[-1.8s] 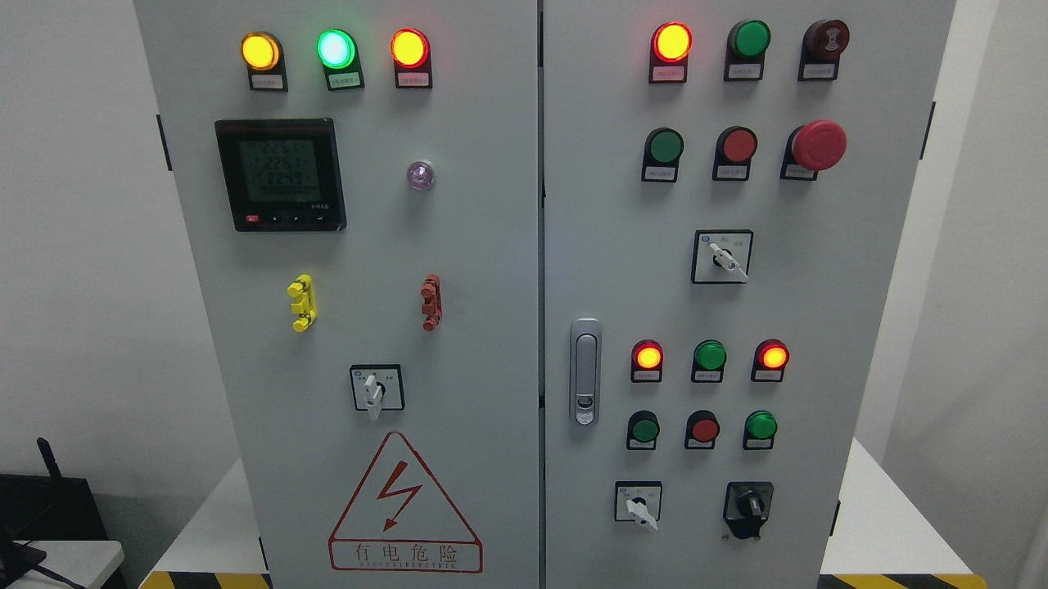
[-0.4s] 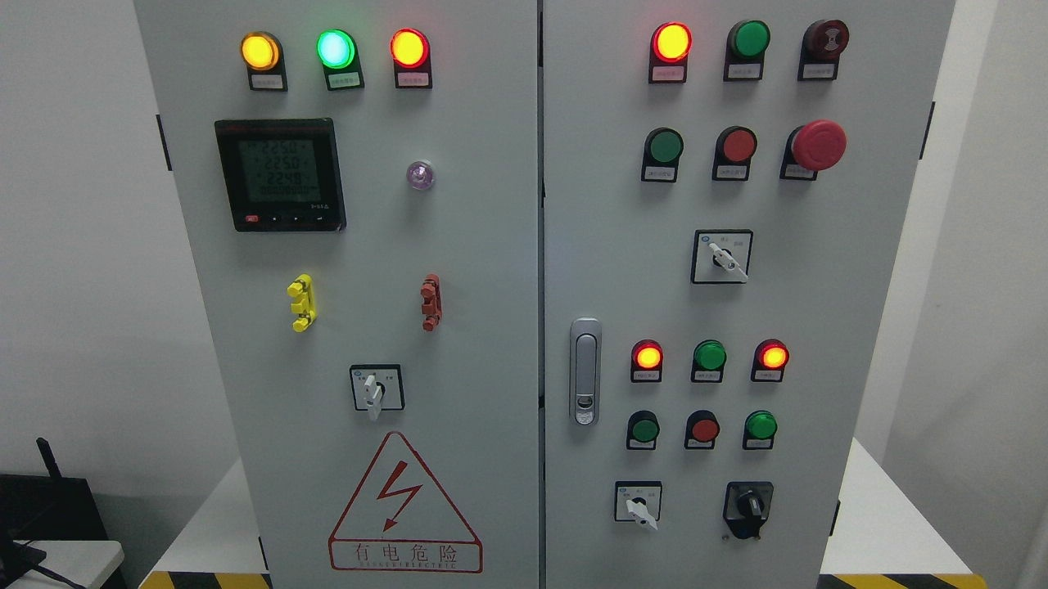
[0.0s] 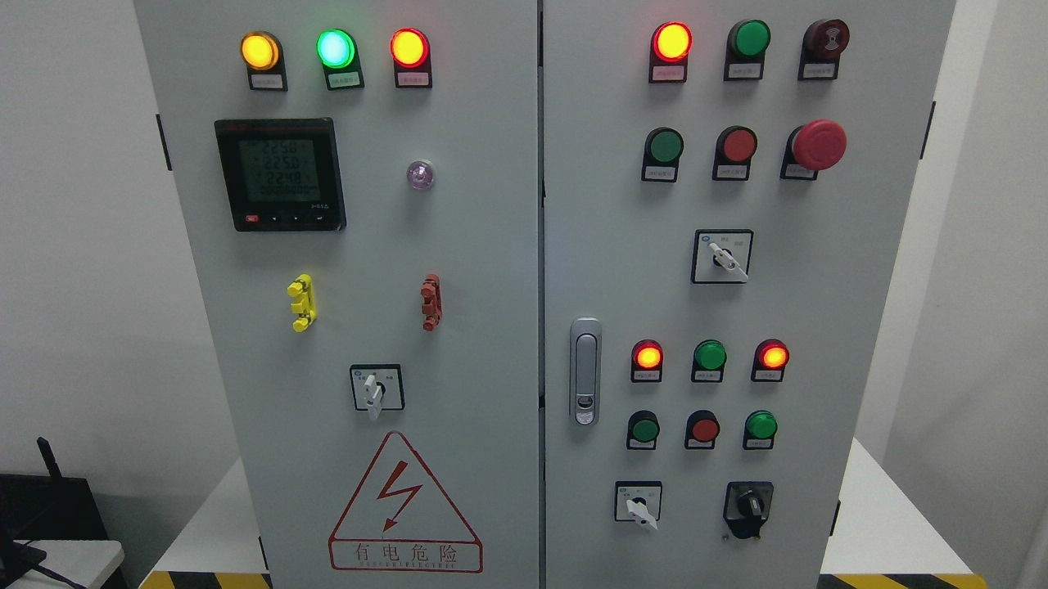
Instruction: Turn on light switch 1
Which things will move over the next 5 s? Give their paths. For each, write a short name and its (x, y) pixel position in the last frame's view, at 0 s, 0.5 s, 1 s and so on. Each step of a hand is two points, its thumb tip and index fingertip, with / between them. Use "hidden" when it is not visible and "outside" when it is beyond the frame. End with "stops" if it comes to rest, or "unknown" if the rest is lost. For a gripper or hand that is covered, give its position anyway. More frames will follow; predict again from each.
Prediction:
grey robot hand: outside outside outside outside outside (190, 542)/(236, 519) (249, 514)/(275, 498) (324, 479)/(324, 473) (371, 447)/(356, 451) (380, 435)/(361, 441) (390, 424)/(367, 432)

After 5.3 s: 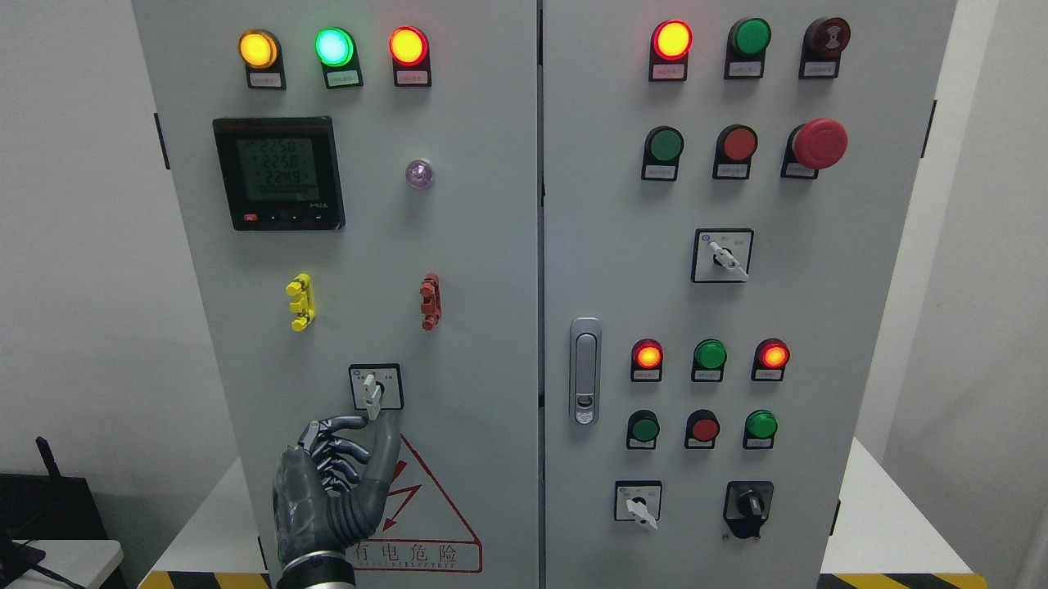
grey robot hand: (390, 412)/(367, 422) (389, 406)/(365, 411) (388, 398)/(365, 405) (389, 391)/(367, 404) (384, 386)/(367, 402) stops

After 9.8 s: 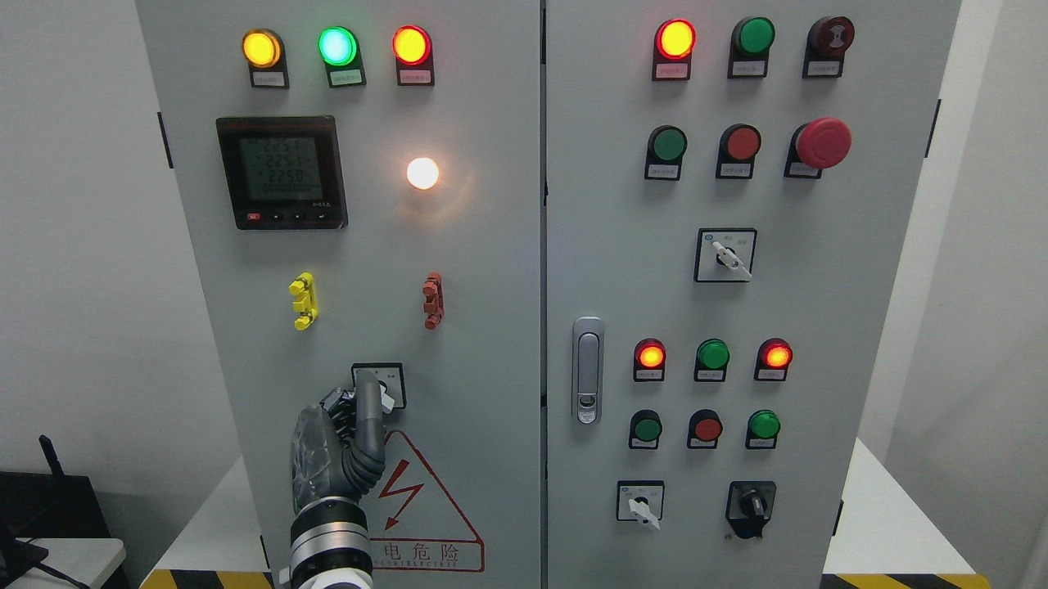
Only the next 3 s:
grey robot hand: (367, 373)/(359, 394) (370, 371)/(360, 393) (369, 376)/(358, 400) (366, 392)/(358, 415) (363, 436)/(374, 446) (298, 535)/(319, 533) outside

